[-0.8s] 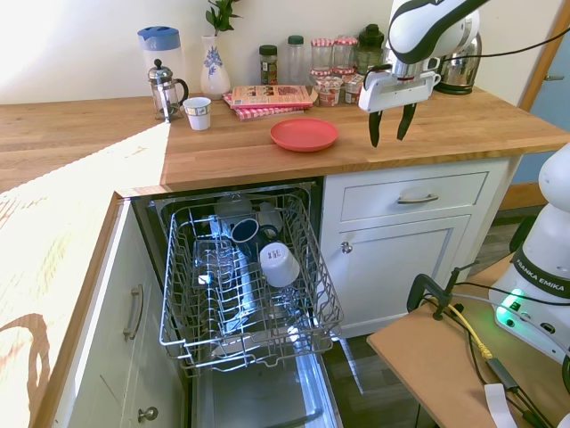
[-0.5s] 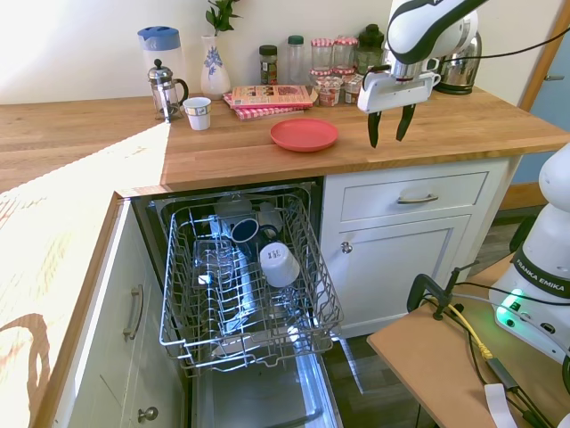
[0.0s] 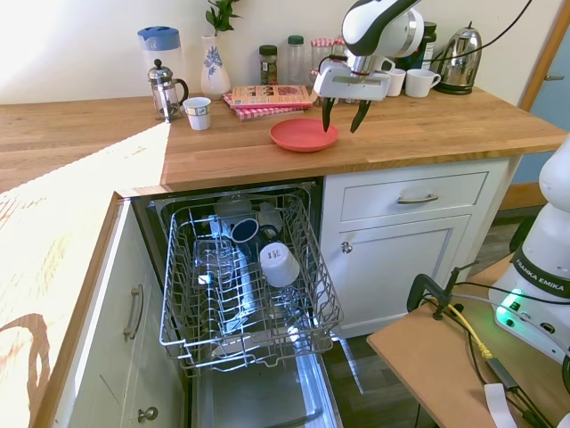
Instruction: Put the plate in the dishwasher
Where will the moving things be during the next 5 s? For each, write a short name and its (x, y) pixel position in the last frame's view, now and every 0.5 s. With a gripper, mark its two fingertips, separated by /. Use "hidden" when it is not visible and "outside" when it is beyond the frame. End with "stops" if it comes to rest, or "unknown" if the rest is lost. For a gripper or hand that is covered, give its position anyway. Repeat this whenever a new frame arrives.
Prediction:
red plate: (304, 135) (302, 135) (300, 135) (299, 136) (294, 139) (281, 127) (221, 108) (215, 184) (228, 246) (244, 288) (250, 308)
gripper: (356, 127)/(330, 127) (343, 136)/(318, 132) (338, 138)/(316, 135) (335, 138)/(326, 136) (327, 135)/(325, 135) (312, 109)/(312, 109) (247, 80)/(247, 80) (208, 145)/(208, 145) (217, 205)/(217, 205) (222, 248)/(222, 248) (227, 284)/(227, 284)

